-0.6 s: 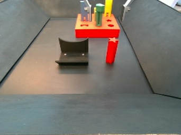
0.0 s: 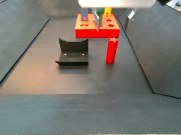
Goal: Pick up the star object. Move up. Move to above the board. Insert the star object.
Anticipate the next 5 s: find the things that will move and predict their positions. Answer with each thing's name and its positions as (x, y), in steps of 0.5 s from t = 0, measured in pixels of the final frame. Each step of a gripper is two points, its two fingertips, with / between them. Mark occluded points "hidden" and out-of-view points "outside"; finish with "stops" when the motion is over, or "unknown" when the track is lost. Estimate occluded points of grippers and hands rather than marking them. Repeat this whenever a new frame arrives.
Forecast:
red star peg: (112, 51) (112, 51) (111, 51) (112, 50) (112, 46) (113, 41) (116, 28) (118, 14) (120, 3) hidden hidden
gripper: (99, 30)/(124, 30) (101, 42)/(124, 42) (101, 48)/(122, 48) (108, 47)/(118, 47) (108, 44)/(117, 44) (109, 39)/(119, 39) (110, 26)/(121, 27) (115, 4)/(126, 6) outside outside outside

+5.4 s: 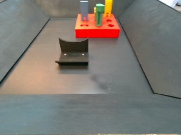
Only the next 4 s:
red star peg: hidden hidden hidden (110, 1) (110, 4) (110, 9) (110, 11) (109, 15) (108, 17)
gripper: outside outside outside outside outside (107, 4)/(114, 4) (108, 8)/(114, 7) (106, 12)/(112, 12) (106, 16)/(112, 15)

